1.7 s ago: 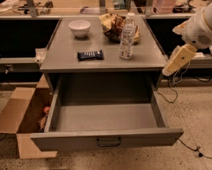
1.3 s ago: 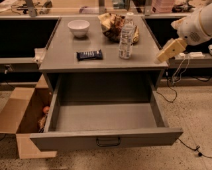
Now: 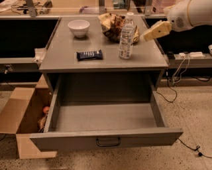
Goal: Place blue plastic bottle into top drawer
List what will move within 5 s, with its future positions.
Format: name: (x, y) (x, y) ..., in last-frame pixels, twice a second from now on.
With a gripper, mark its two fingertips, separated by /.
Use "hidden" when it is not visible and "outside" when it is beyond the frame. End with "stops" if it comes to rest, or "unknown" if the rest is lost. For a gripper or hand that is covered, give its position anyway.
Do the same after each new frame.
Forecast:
clear plastic bottle: (127, 38) (127, 38) (127, 38) (127, 38) (127, 38) (127, 38) (127, 38) (127, 38) (127, 38) (127, 35) (127, 32)
robot gripper: (141, 39)/(164, 10) (134, 34)/(157, 9) (126, 28)/(150, 7) (116, 23)/(141, 6) (112, 24)/(137, 9) (112, 28)/(136, 13) (116, 32)/(136, 16) (120, 35)/(136, 19) (118, 36)/(131, 22) (119, 32)/(129, 20) (120, 28)/(127, 19)

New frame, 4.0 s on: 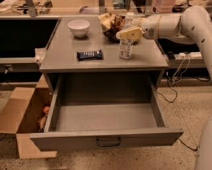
clear plastic bottle: (127, 38) (127, 35) (127, 32) (127, 33) (128, 38) (132, 59) (132, 75) (130, 87) (127, 96) (126, 99) (126, 100)
robot gripper: (118, 36)/(131, 22) (119, 32)/(129, 20) (120, 28)/(127, 19) (119, 29)/(127, 19) (120, 34)/(128, 23) (125, 58)/(130, 45) (125, 76)/(129, 61) (123, 88)/(126, 74) (120, 96)/(124, 84) (119, 99)/(123, 87) (119, 100)/(123, 88)

